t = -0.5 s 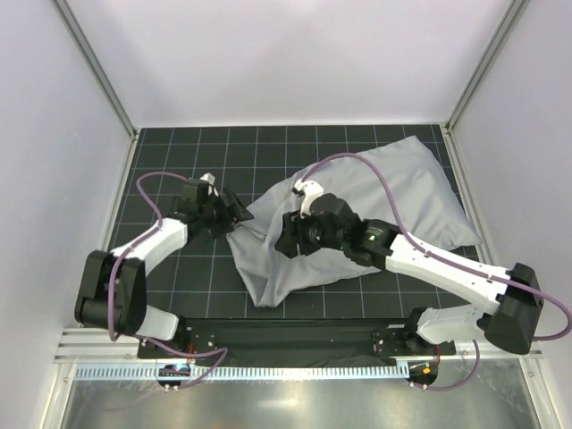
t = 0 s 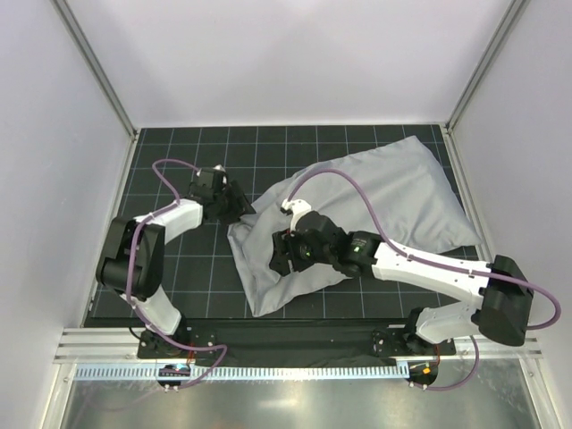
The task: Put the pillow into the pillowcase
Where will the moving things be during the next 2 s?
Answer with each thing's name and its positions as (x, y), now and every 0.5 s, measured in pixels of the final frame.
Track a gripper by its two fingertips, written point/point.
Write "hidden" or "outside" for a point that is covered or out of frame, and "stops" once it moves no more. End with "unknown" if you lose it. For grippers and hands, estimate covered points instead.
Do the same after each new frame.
grey pillowcase with pillow: (355, 220) (343, 217) (317, 213) (310, 212) (310, 212)
robot's left gripper: (240, 219)/(254, 211) (241, 213)/(241, 213) (205, 177)/(205, 177) (181, 157)/(187, 131) (171, 220)/(187, 200)
robot's right gripper: (271, 264)/(288, 256) (286, 259)/(305, 253) (339, 242)/(360, 245) (361, 229)/(390, 237) (403, 227)/(428, 237)

